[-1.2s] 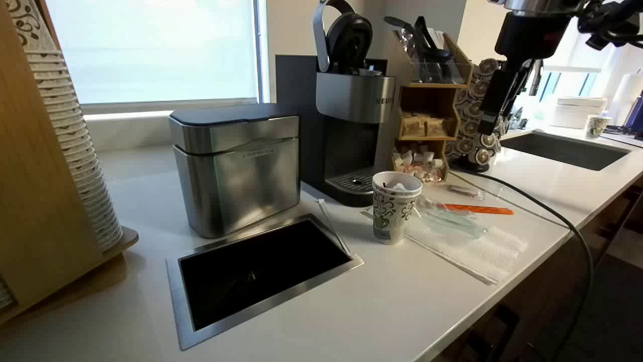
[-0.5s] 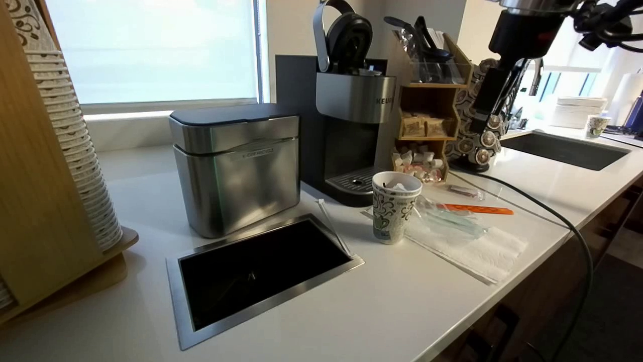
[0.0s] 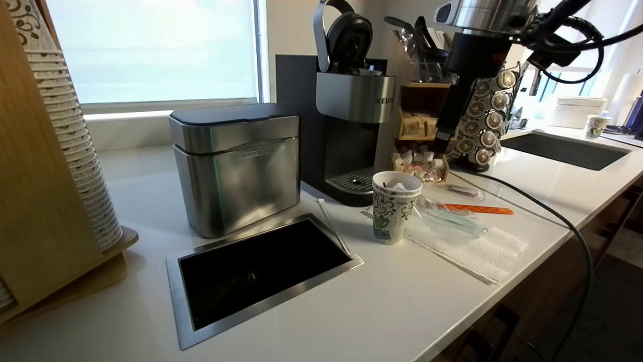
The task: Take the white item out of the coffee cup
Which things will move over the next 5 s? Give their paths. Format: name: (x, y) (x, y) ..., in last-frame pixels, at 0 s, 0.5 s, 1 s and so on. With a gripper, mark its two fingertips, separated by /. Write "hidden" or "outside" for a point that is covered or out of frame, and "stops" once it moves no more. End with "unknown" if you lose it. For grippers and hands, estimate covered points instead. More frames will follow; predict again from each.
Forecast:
small white creamer cup: (395, 188) (395, 188) (395, 188) (395, 188) (395, 188) (389, 191) (382, 193) (377, 181) (396, 157) (456, 155) (498, 181)
gripper: (446, 136)/(438, 152) (430, 145)/(430, 164) (422, 152)/(428, 171) (404, 155)/(417, 173) (396, 171)/(402, 181) (391, 187)/(395, 194) (384, 192)/(385, 193) (381, 173)/(381, 174) (397, 148)/(397, 149) (470, 143)/(470, 144) (509, 185)/(508, 186)

